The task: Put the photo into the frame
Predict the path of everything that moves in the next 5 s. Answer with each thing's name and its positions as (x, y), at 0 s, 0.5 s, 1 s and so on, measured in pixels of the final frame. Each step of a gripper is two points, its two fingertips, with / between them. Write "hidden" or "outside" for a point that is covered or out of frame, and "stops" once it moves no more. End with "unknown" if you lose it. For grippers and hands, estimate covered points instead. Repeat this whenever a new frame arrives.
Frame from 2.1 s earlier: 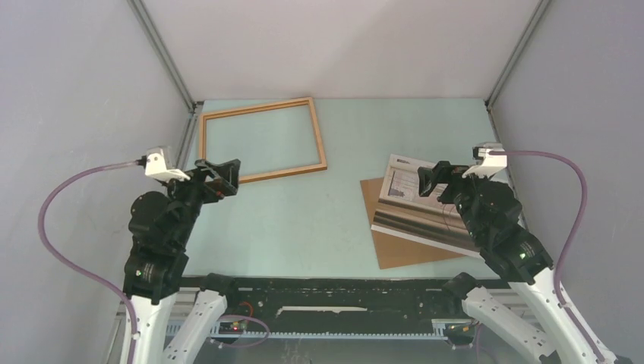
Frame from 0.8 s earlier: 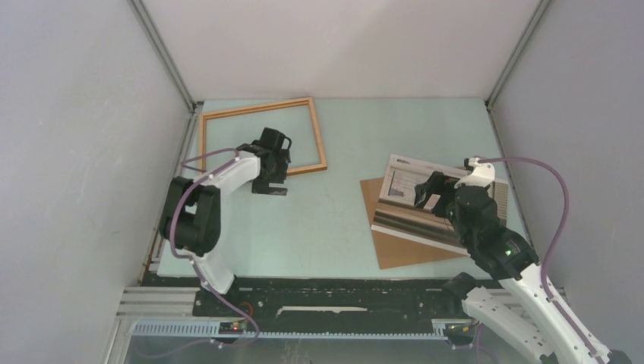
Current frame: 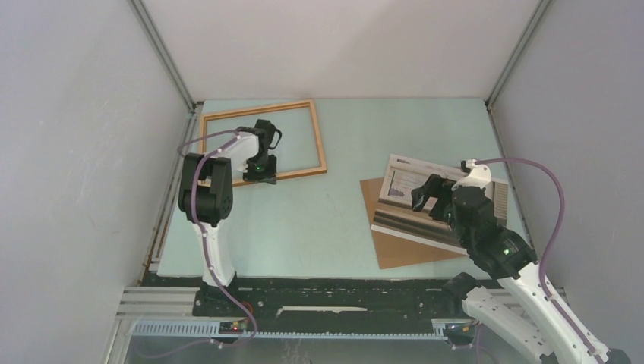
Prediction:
wooden picture frame: (261, 144) (270, 158) (277, 181) (281, 183) stops
robot's left gripper: (273, 185)/(273, 175) (261, 197)/(262, 196) (246, 215)/(247, 214) (248, 217)/(249, 216) (247, 221)/(248, 220) (236, 217)/(255, 197) (334, 201)/(357, 200) (368, 161)/(393, 162) (365, 173)/(387, 171) (368, 175)/(389, 170) (371, 177)/(390, 169)
robot's right gripper: (413, 192)/(443, 198) (411, 194)/(440, 200) (386, 201)/(412, 201) (373, 212)/(397, 210) (370, 213)/(394, 211) (390, 194)/(411, 199) (426, 199)/(444, 216) (426, 202)/(444, 220) stops

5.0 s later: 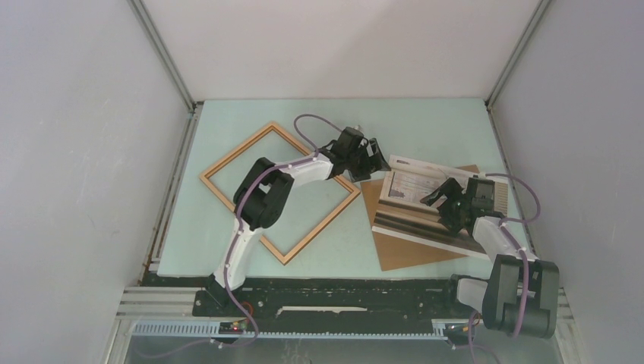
robot's left gripper: (371, 177)/(390, 169) (375, 178)/(388, 167) (383, 171)/(388, 166) (385, 178)/(387, 176) (381, 172)/(381, 172) (362, 170)/(374, 165) (375, 199)/(392, 196) (379, 211)/(398, 209) (367, 219)/(387, 213) (368, 212)/(388, 205) (360, 198)/(381, 192)
robot's right gripper: (423, 200)/(439, 219) (422, 200)/(438, 218) (421, 200)/(437, 217) (421, 199)/(437, 217) (417, 199)/(435, 215) (411, 197)/(432, 209) (443, 193)/(461, 214) (497, 195)/(509, 221) (475, 206)/(487, 231) (451, 196)/(465, 218) (431, 188)/(449, 207)

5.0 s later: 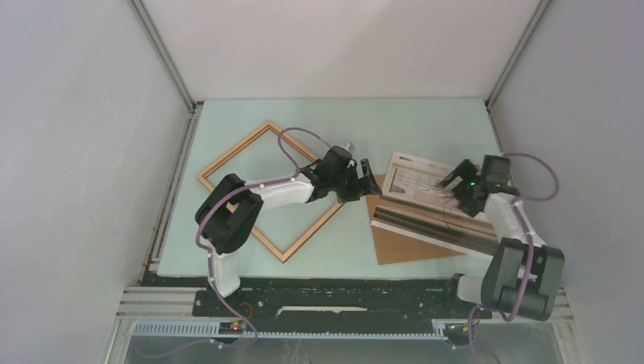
printed photo: (444, 204) (444, 204) (444, 204) (439, 202) (434, 199) stops
clear plastic sheet: (443, 204) (443, 204) (443, 204) (438, 202) (432, 199) (432, 199) (432, 199) (432, 199) (432, 199) (424, 198) (393, 192)
robot's left gripper: (360, 198)/(381, 192) (358, 188)/(378, 188) (347, 202)/(368, 204) (359, 162)/(382, 162) (353, 154)/(375, 151) (354, 164)/(375, 160) (358, 170)/(378, 165) (364, 169)/(381, 162) (371, 164)/(379, 160) (370, 168)/(370, 168) (351, 140)/(351, 140)
robot's right gripper: (439, 186)/(457, 205) (516, 207)/(528, 234) (506, 209)/(517, 234) (491, 197)/(502, 221) (488, 191)/(499, 216) (489, 191)/(499, 216) (489, 190)/(499, 214) (488, 190)/(499, 214) (488, 190)/(499, 214) (485, 189)/(497, 213) (460, 164)/(480, 184)

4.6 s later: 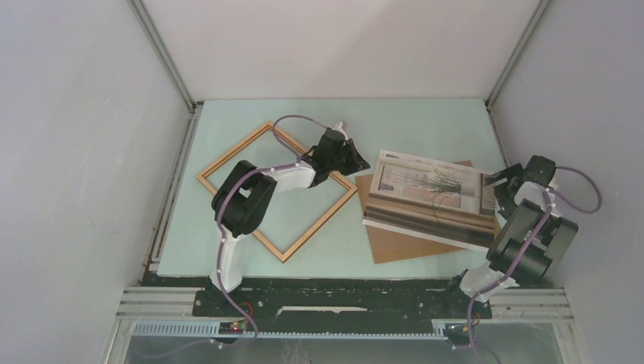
clear plastic sheet: (422, 198) (384, 190) (353, 186) (342, 187) (343, 184) (341, 185) (340, 188) (339, 189) (336, 189) (330, 182) (309, 176)
robot's left gripper: (369, 165)/(369, 165) (337, 139)/(337, 139) (309, 157)/(309, 157) (302, 156)/(302, 156) (303, 158)/(303, 158) (299, 163)/(299, 163) (298, 172)/(298, 172) (298, 178)/(298, 178) (294, 190)/(302, 179) (262, 219)/(280, 208) (229, 218)/(249, 198)
robot's right gripper: (486, 186)/(499, 210) (429, 160)/(453, 174) (369, 211)/(390, 219) (373, 223)/(384, 242) (378, 205)/(384, 224) (385, 189)/(385, 209) (386, 189)/(384, 202) (384, 191)/(383, 200) (392, 187)/(392, 187) (393, 149)/(393, 149) (360, 139)/(360, 139)

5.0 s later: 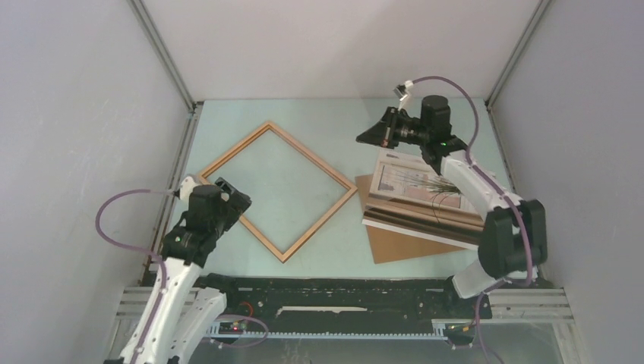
wooden picture frame: (277, 187) (277, 187) (279, 183) (279, 183) (289, 202) stops
clear plastic sheet: (307, 176) (281, 171) (284, 174) (284, 177) (285, 191) (286, 194) (287, 197) stops
robot's left gripper: (227, 219)/(246, 197) (235, 225)/(247, 205) (242, 216)/(246, 212) (243, 215)/(246, 213) (243, 221)/(246, 220) (231, 225)/(246, 218) (224, 220)/(236, 205) (234, 216)/(239, 209) stops
robot's right gripper: (357, 138)/(357, 138) (325, 132)/(325, 132) (327, 135)/(327, 135) (326, 136)/(326, 136) (314, 148)/(314, 148) (317, 155)/(317, 155) (315, 152)/(315, 152) (315, 156)/(315, 156) (315, 158)/(315, 158) (313, 162)/(313, 162) (315, 164)/(315, 164)

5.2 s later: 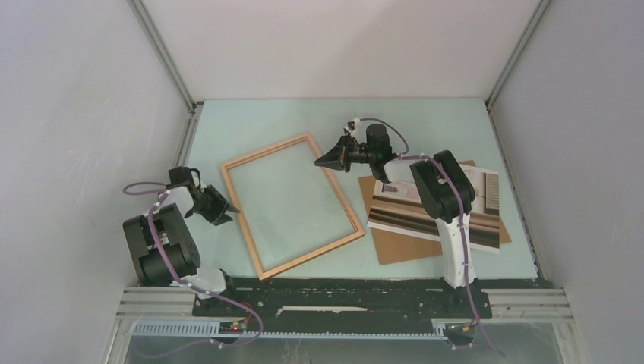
robot's right gripper: (316, 162)/(316, 162) (316, 164)/(316, 164) (315, 164)/(315, 164) (312, 162)/(312, 162) (310, 163)/(310, 163) (308, 164)/(308, 164) (307, 168)/(307, 168) (308, 169)/(308, 169) (307, 169)/(307, 169) (307, 173)/(307, 173) (302, 175)/(302, 175)

